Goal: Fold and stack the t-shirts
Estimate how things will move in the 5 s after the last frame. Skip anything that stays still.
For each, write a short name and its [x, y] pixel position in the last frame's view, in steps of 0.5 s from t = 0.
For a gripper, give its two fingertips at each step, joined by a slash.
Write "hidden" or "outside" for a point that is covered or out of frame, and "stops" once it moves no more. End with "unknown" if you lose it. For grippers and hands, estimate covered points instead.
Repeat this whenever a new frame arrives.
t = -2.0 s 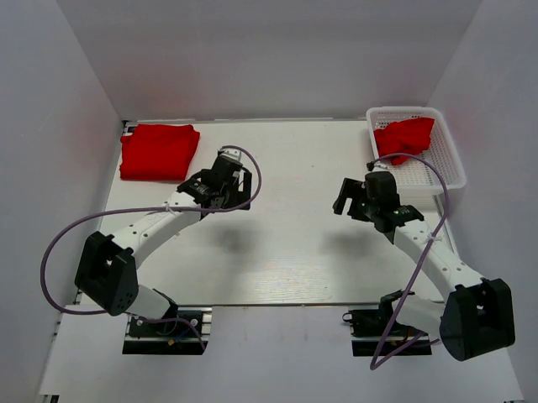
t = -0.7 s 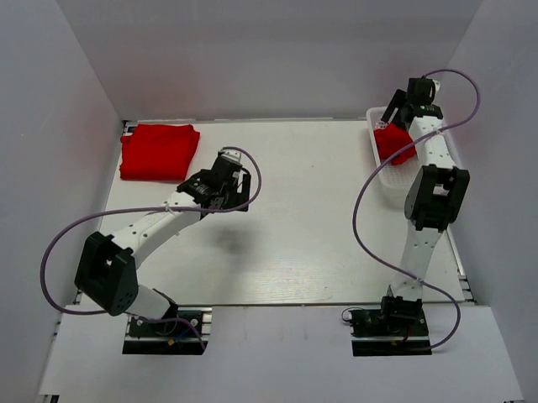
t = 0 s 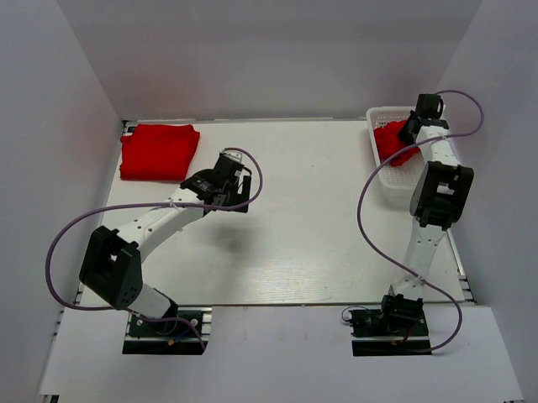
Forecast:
red t-shirt with white tag: [400, 142] [413, 114] [367, 70] [292, 162] [282, 210] stops
robot's left gripper: [214, 201]/[241, 205] [212, 198]/[240, 200] [207, 202]/[235, 202] [197, 205]/[226, 202] [196, 223]/[225, 220] [226, 234]/[250, 239] [237, 236]/[246, 239] [237, 228]/[237, 228] [236, 223]/[236, 223] [234, 224]/[234, 224] [231, 224]/[231, 224]
robot's right gripper: [403, 140]/[404, 140] [433, 69]/[434, 70] [391, 10]/[392, 10] [329, 115]/[332, 112] [338, 177]/[359, 181] [329, 206]/[353, 206] [314, 205]/[338, 201] [290, 200]/[311, 193] [286, 205]/[304, 195] [299, 197]/[299, 197] [301, 190]/[301, 190]

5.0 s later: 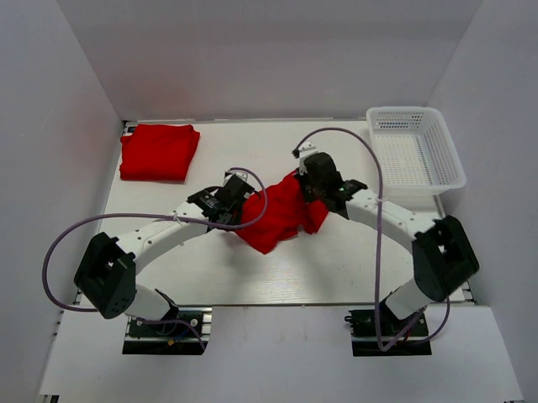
red t-shirt with white tag: [279, 212] [275, 178] [299, 149] [305, 179] [297, 221] [290, 243] stops
robot's left gripper: [231, 224]/[231, 224] [218, 145]/[218, 145] [151, 95]/[151, 95] [93, 69]/[93, 69] [219, 136]/[219, 136] [208, 145]/[231, 146] [195, 156]/[222, 155] [195, 175]/[220, 172] [192, 173]/[211, 166] [198, 165]/[212, 160] [205, 164]/[205, 164]
robot's right gripper: [303, 189]/[303, 189] [360, 134]/[360, 134] [469, 73]/[469, 73] outside [366, 145]/[366, 145] [333, 152]/[358, 152] [338, 171]/[366, 171] [337, 224]/[363, 223] [336, 227]/[362, 226] [338, 222]/[364, 222] [330, 231]/[355, 230]

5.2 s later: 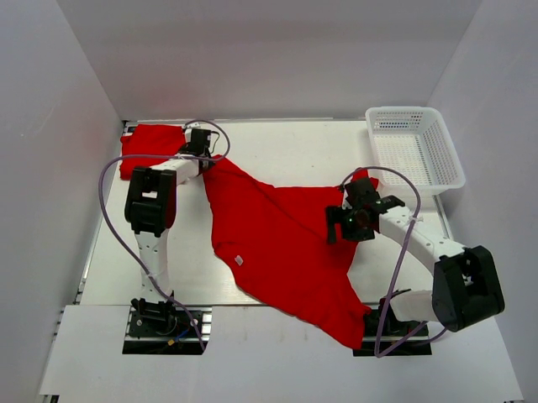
red t-shirt with white tag: [290, 243] [290, 243] [290, 243] [290, 243] [288, 239] [287, 219] [278, 153] [59, 179] [122, 242] [208, 215] [259, 193]
robot's left gripper: [203, 166]/[203, 166] [202, 167]/[202, 167] [201, 167]/[201, 167] [200, 167]/[200, 167] [198, 169]/[198, 169] [179, 121]/[179, 121] [113, 73]/[113, 73] outside [198, 32]/[198, 32] [283, 64]/[283, 64] [300, 54]/[300, 54]
robot's right gripper: [328, 242]/[352, 240] [327, 246]/[346, 244] [334, 247]/[341, 247] [338, 248]/[338, 248] [345, 223]/[345, 223] [377, 137]/[377, 137] [486, 58]/[486, 58] outside [420, 104]/[420, 104] [392, 126]/[392, 126] [356, 146]/[356, 146]

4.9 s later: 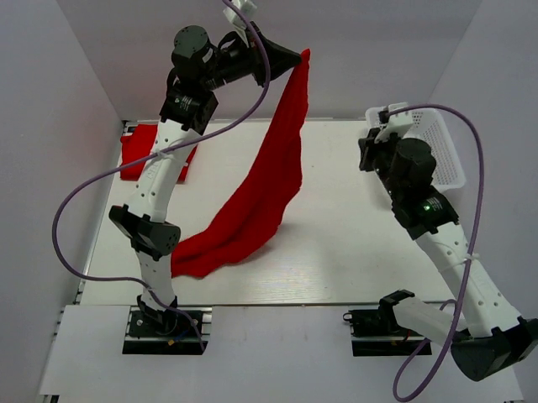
red t-shirt with white tag: [256, 195] [270, 187] [261, 192] [259, 194] [256, 195] [255, 195] [260, 192] [293, 147] [293, 142] [281, 211] [278, 235]
robot's left gripper: [301, 56]/[301, 56] [250, 102]/[250, 102] [199, 136]/[199, 136] [193, 147]/[193, 147] [192, 153]/[192, 153] [193, 154]/[193, 154] [190, 144]/[190, 144] [140, 43]/[140, 43] [14, 38]/[14, 38] [97, 33]/[97, 33] [206, 130]/[226, 131]
robot's right gripper: [361, 139]/[361, 139] [344, 183]/[353, 182] [317, 212]/[341, 210] [312, 218]/[335, 214] [301, 205]/[323, 202] [298, 197]/[304, 197] [323, 190]/[323, 190] [390, 114]/[390, 114] [504, 108]/[504, 108] [407, 110]/[407, 110] [320, 169]/[344, 162]

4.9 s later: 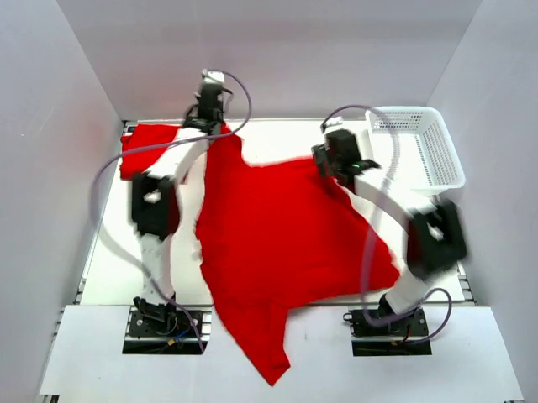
red t-shirt with white tag: [277, 238] [279, 227] [279, 227] [280, 220] [281, 196] stops
robot's left gripper: [207, 113]/[211, 113] [206, 128]/[230, 130] [201, 178]/[226, 178] [208, 184]/[231, 183] [213, 156]/[236, 156] [205, 145]/[230, 146] [198, 240]/[226, 238] [211, 296]/[238, 298] [221, 295]/[239, 298] [232, 292]/[232, 292] [210, 292]/[210, 292]
robot's right gripper: [326, 166]/[350, 160] [319, 154]/[344, 148] [321, 188]/[345, 186] [323, 199]/[346, 199] [317, 184]/[340, 185] [325, 162]/[350, 162] [345, 196]/[372, 198] [346, 205]/[372, 207] [348, 208]/[375, 210] [350, 210]/[377, 215] [361, 229]/[387, 239]

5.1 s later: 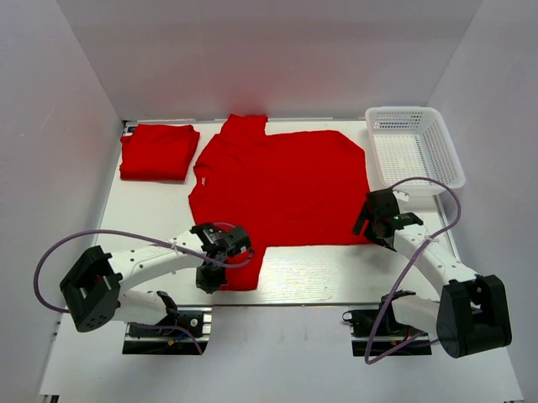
red t-shirt with white tag: [280, 195] [280, 193] [281, 191] [282, 187] [281, 181] [282, 174] [282, 172] [282, 170] [282, 170] [282, 170] [279, 176]
robot's left gripper: [210, 291]/[210, 291] [224, 279]/[224, 279] [233, 254]/[233, 254] [232, 215]/[232, 215] [226, 184]/[226, 184] [228, 154]/[228, 154] [221, 149]/[221, 149] [209, 144]/[231, 144] [209, 144]/[234, 143] [215, 190]/[239, 188] [212, 204]/[236, 201]
robot's right gripper: [361, 232]/[386, 243] [361, 234]/[380, 243] [368, 235]/[369, 235] [368, 231]/[368, 231] [366, 206]/[366, 206] [365, 186]/[365, 186] [363, 178]/[363, 178] [353, 172]/[366, 174] [334, 171]/[358, 173] [326, 186]/[349, 187] [328, 194]/[351, 198]

